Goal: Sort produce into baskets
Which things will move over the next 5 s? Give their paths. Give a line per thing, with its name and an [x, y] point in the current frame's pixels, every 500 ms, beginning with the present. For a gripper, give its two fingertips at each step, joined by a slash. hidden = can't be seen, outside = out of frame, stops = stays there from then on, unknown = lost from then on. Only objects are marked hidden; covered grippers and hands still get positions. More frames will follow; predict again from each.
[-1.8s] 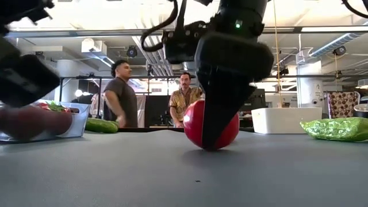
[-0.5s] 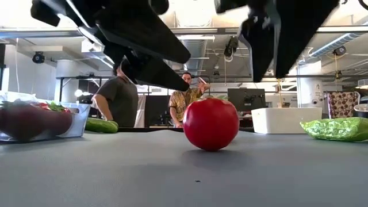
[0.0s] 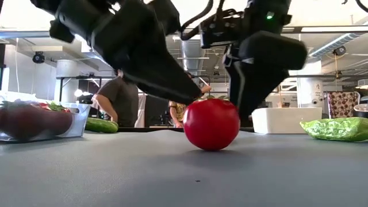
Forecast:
red tomato: [211, 124] [189, 123] [151, 101] [87, 58] [29, 70] [18, 96] [20, 113] stops
robot's left gripper: [197, 103]/[200, 94] [214, 136]/[219, 136] [191, 132]/[192, 127] [98, 78]/[93, 77] [28, 84]/[13, 89] [21, 102]/outside [28, 81]/outside [152, 35]/[159, 14] [190, 75]/[211, 60] [205, 107]/[230, 95] [210, 128]/[240, 127]
robot's right gripper: [240, 113]/[232, 105] [218, 109]/[216, 104] [231, 98]/[227, 95] [252, 77]/[247, 79] [226, 71]/[233, 78] [213, 62]/[227, 75] [216, 60]/[231, 75] [269, 21]/[281, 32] outside/[293, 6] outside outside

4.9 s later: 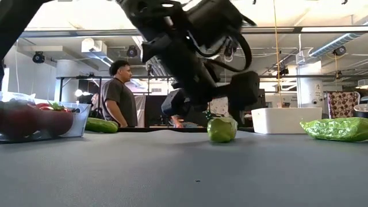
bumpy light green gourd: [338, 129] [338, 129] [338, 129] [338, 129] [338, 129] [338, 129] [338, 129] [338, 129] [312, 128] [251, 105] [178, 108]
robot's left gripper: [212, 124]/[242, 121] [215, 133]/[234, 132] [145, 29]/[149, 21] outside outside outside outside outside outside outside outside
robot's right gripper: outside outside outside [263, 15]/[270, 29] [252, 12]/[260, 32] [261, 14]/[268, 35] [301, 80]/[315, 77] [340, 119]/[351, 110] [318, 138]/[331, 135] [244, 99]/[251, 103] [181, 117]/[188, 120]

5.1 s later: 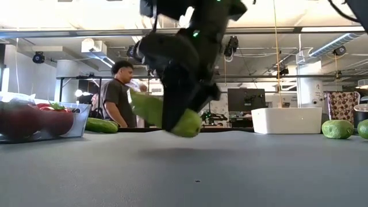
bumpy light green gourd: [165, 114] [154, 132] [154, 132] [154, 132] [154, 132] [154, 132] [155, 132] [117, 94] [57, 39] hidden hidden
robot's left gripper: outside outside [99, 11]/outside [127, 19]/outside [148, 53]/[141, 17] [161, 89]/[154, 72] [156, 145]/[146, 145] [144, 133]/[140, 130] outside outside outside
robot's right gripper: [173, 123]/[180, 125] [171, 114]/[179, 116] [208, 36]/[216, 54] outside/[285, 1] outside outside outside outside outside/[248, 0] [191, 2]/[210, 16] [197, 13]/[216, 26]

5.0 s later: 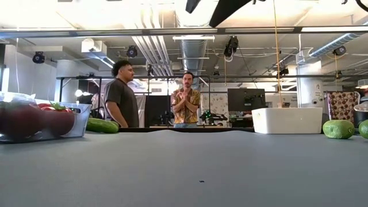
dark green cucumber: hidden hidden hidden hidden hidden hidden [292, 78] [232, 109] [197, 128] [192, 131] [187, 132]
robot's left gripper: outside outside outside outside outside outside outside outside outside [154, 41]/[142, 16] [179, 115]/[166, 115]
robot's right gripper: [197, 13]/[216, 26] outside/[294, 12] outside outside [71, 40]/[71, 40] outside [279, 70]/[283, 86] [209, 115]/[218, 120] [213, 130]/[223, 134] outside/[299, 21] outside

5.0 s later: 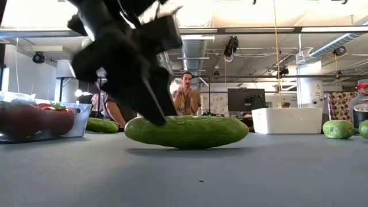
dark green cucumber: [187, 132] [187, 132] [182, 95] [46, 34] hidden hidden hidden hidden hidden hidden hidden
robot's left gripper: [179, 120]/[167, 121] [188, 140]/[189, 143] [191, 114]/[193, 110] [51, 35]/[28, 20] outside outside outside [51, 49]/[37, 42] [86, 91]/[87, 92] [89, 114]/[93, 117] [88, 127]/[90, 130]
robot's right gripper: outside outside/[336, 6] outside/[310, 16] outside/[286, 20] [251, 24]/[266, 37] [254, 25]/[269, 39] [251, 19]/[266, 34] outside outside [226, 11]/[234, 16] [231, 16]/[238, 20]

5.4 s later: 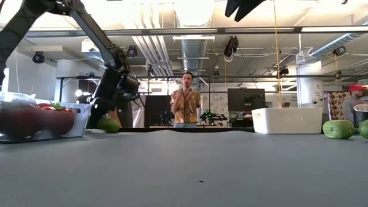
green cucumber: [98, 122] [99, 75] [3, 10] hidden hidden hidden hidden hidden hidden hidden hidden
green lime: hidden hidden hidden hidden hidden hidden hidden hidden hidden [287, 90] [274, 97]
robot's left gripper: [90, 126]/[92, 127] [101, 84]/[100, 82] outside outside outside outside [8, 11]/outside [8, 15]/outside [40, 18]/[10, 7] [70, 33]/[61, 29] [99, 46]/[101, 48]
robot's right gripper: [230, 16]/[238, 20] [225, 18]/[234, 23] [222, 23]/[231, 27] [236, 37]/[246, 41] [273, 29]/[281, 39] outside outside outside outside [274, 97]/[283, 95] [261, 106]/[274, 107]

